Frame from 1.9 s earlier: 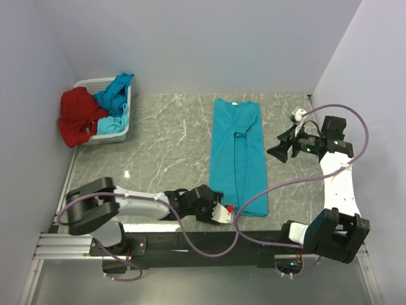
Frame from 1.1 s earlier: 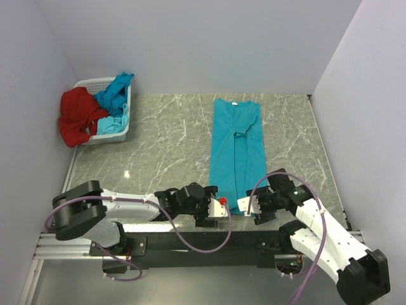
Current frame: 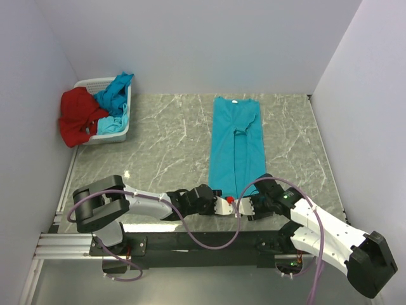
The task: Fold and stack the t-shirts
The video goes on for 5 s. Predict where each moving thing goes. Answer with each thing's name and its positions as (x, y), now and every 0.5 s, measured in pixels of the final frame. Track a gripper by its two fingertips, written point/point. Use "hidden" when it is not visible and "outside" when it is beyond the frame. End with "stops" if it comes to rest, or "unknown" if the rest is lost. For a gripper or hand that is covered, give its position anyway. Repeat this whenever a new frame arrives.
teal t-shirt: (238, 156) (237, 155) (236, 152) (235, 143) (235, 136) (235, 131) stops
robot's left gripper: (216, 196)/(216, 205) (215, 200)/(215, 200) (214, 198)/(214, 198) (213, 175)/(213, 175) (218, 133)/(218, 133) (217, 124)/(217, 124) (209, 104)/(222, 117) (198, 122)/(205, 141) (208, 141)/(210, 159) (213, 143)/(214, 156) (211, 151)/(211, 151)
robot's right gripper: (257, 211)/(255, 202) (255, 207)/(255, 207) (251, 192)/(251, 192) (255, 175)/(255, 175) (256, 138)/(256, 138) (254, 127)/(254, 127) (255, 123)/(266, 116) (250, 146)/(255, 134) (250, 161)/(254, 149) (252, 166)/(255, 154) (252, 169)/(254, 158)

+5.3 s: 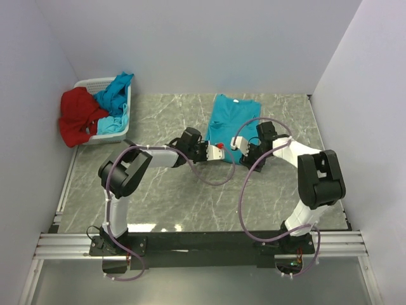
teal t-shirt: (233, 130) (229, 136) (228, 154) (230, 159) (231, 146) (230, 135) (230, 132) stops
robot's left gripper: (209, 154)/(209, 154) (209, 160)/(209, 160) (209, 186)/(209, 186) (211, 183)/(211, 183) (212, 136)/(212, 136) (209, 117)/(209, 117) (208, 115)/(208, 115) (194, 95)/(208, 107) (177, 93)/(198, 101) (165, 140)/(184, 150) (165, 136)/(184, 147)
robot's right gripper: (249, 170)/(251, 160) (249, 163)/(249, 163) (251, 189)/(251, 189) (256, 186)/(256, 186) (254, 133)/(254, 133) (251, 118)/(251, 118) (250, 118)/(250, 118) (249, 114)/(262, 106) (246, 123)/(259, 121) (246, 134)/(257, 135) (248, 137)/(254, 137)

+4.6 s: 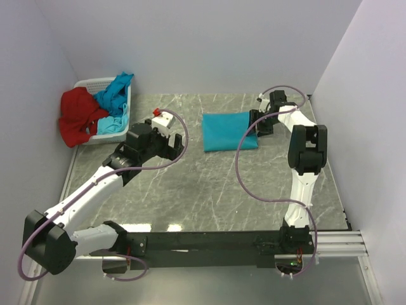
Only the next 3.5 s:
teal t-shirt: (230, 132) (233, 131) (246, 126) (276, 118) (288, 116) stops
robot's left gripper: (165, 137)/(184, 147) (165, 136)/(184, 147) (165, 136)/(184, 147) (165, 135)/(184, 147) (166, 135)/(184, 147) (164, 135)/(182, 146) (132, 126)/(153, 126) (123, 135)/(145, 133)
robot's right gripper: (246, 135)/(257, 136) (248, 137)/(252, 137) (265, 129)/(265, 129) (298, 118)/(298, 118) (304, 114)/(319, 113) (286, 108)/(302, 104) (267, 125)/(285, 120) (285, 128)/(307, 131)

